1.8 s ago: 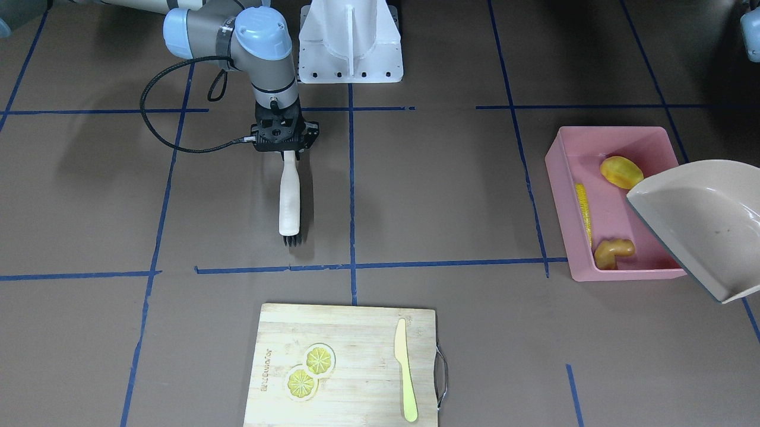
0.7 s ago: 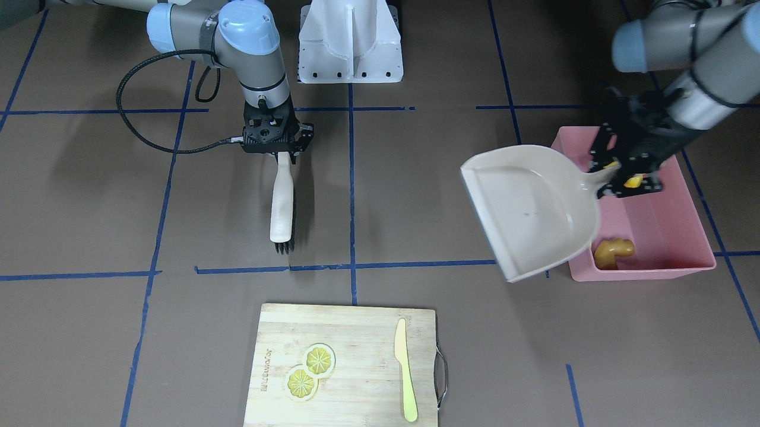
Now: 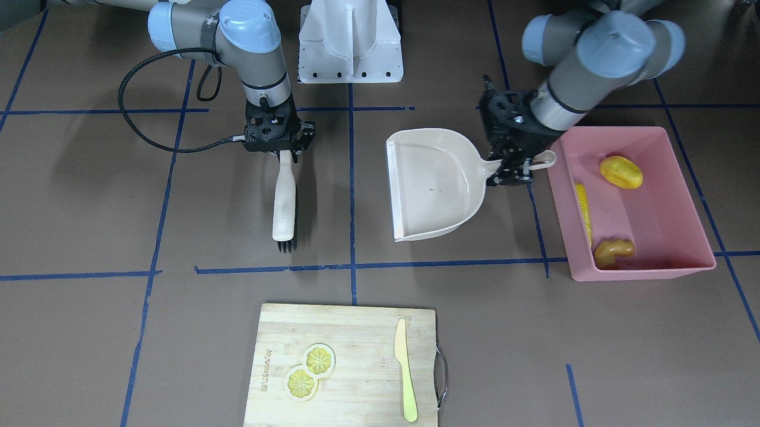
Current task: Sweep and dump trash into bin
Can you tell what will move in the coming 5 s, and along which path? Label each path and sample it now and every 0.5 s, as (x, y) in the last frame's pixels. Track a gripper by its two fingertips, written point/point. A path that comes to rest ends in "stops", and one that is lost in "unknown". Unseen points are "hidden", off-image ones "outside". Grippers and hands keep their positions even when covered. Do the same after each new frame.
white dustpan: (446, 180) (433, 178) (419, 175) (406, 172) stops
robot's left gripper: (484, 188)/(481, 174) (453, 183)/(451, 171) (440, 179)/(438, 167) (437, 183)/(435, 172) (435, 189)/(431, 166) (438, 188)/(433, 156) (466, 186)/(455, 153) (557, 225)/(528, 191) (695, 248)/(644, 218) outside/(757, 209) outside

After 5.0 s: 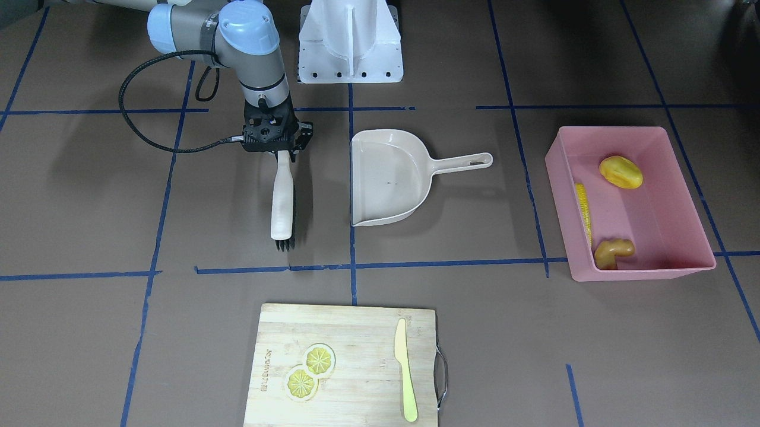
white brush with black bristles: (283, 197) (281, 198) (266, 194) (249, 190) (201, 190) (102, 198) (52, 196) (22, 190) stops
robot's right gripper: (294, 165)/(282, 165) (291, 165)/(279, 165) (289, 165)/(277, 165) (267, 152)/(254, 153) (197, 161)/(184, 162) (99, 162)/(85, 164) (52, 147)/(38, 148) (42, 153)/(30, 153) (39, 154)/(26, 153) (43, 155)/(24, 155) (38, 148)/outside

